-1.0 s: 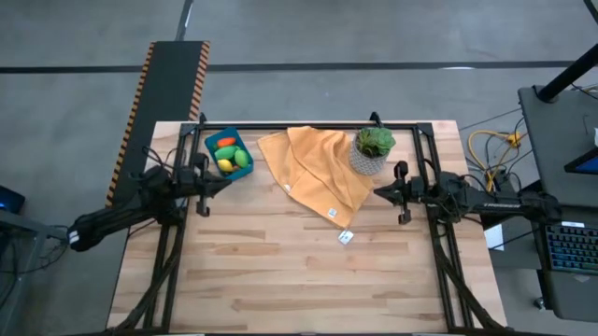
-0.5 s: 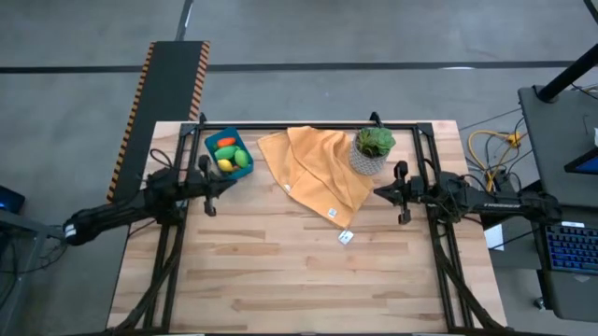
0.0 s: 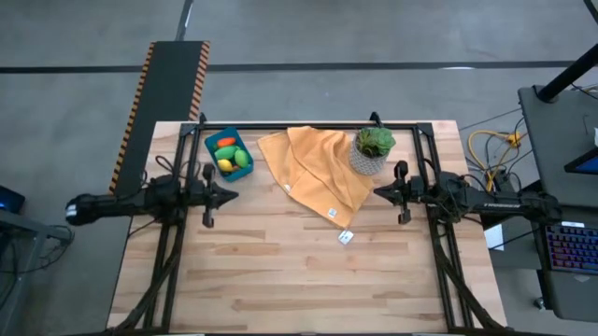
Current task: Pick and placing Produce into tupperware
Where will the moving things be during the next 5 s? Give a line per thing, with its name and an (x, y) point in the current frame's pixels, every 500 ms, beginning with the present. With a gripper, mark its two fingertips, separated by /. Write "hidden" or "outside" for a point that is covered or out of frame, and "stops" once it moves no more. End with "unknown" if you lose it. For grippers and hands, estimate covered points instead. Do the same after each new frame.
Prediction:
robot's right gripper: (373, 191)/(373, 191) (373, 192)/(373, 192) (374, 204)/(374, 204) stops

